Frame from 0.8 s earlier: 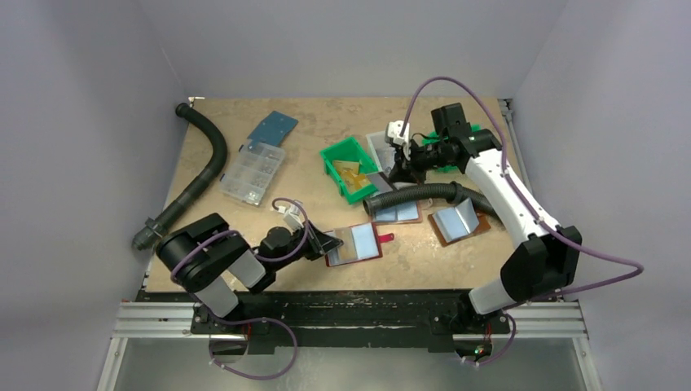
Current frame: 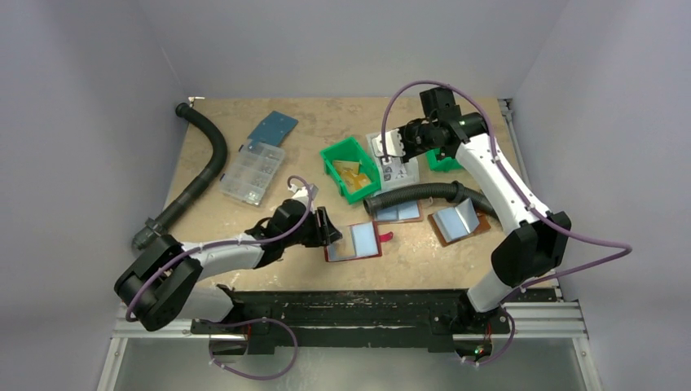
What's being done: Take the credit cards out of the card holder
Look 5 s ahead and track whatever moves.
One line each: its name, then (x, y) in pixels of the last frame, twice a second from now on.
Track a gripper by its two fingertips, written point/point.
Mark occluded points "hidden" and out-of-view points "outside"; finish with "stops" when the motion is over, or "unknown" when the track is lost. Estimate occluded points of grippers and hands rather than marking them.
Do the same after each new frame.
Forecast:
robot's left gripper: (329, 235)/(340, 235) (307, 218)/(333, 216) (299, 208)/(328, 210) (291, 211)/(320, 213) (288, 210)/(318, 212) (288, 213)/(318, 214) (287, 211)/(317, 213) (295, 207)/(323, 209) (294, 187)/(321, 189) (280, 185)/(307, 188) (277, 189)/(305, 193)
robot's right gripper: (396, 143)/(396, 142) (396, 141)/(396, 140) (394, 151)/(394, 151) (393, 143)/(393, 143) (403, 149)/(403, 149) (401, 165)/(396, 157) (406, 165)/(396, 148) (417, 139)/(423, 106) (456, 157)/(487, 149) (459, 160)/(490, 156) (460, 162)/(493, 156)

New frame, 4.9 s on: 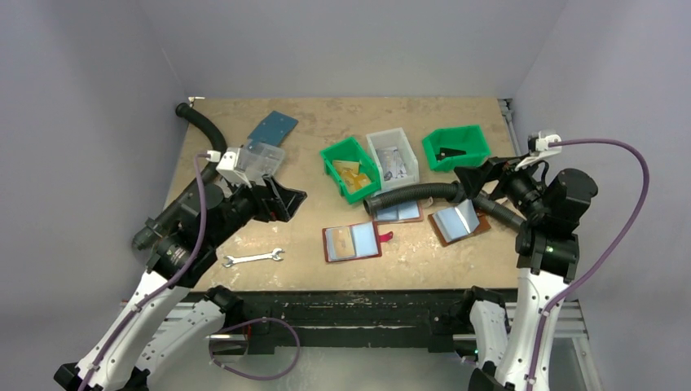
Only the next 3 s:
robot's left gripper: (277, 189)/(305, 192) (287, 191)/(313, 197) (299, 203)/(322, 214) (303, 205)/(326, 217) stops
robot's right gripper: (458, 165)/(490, 158) (465, 160)/(497, 155) (470, 161)/(503, 157) (480, 160)/(515, 159) (480, 157)/(514, 158) (477, 158)/(509, 160) (475, 158)/(507, 160)

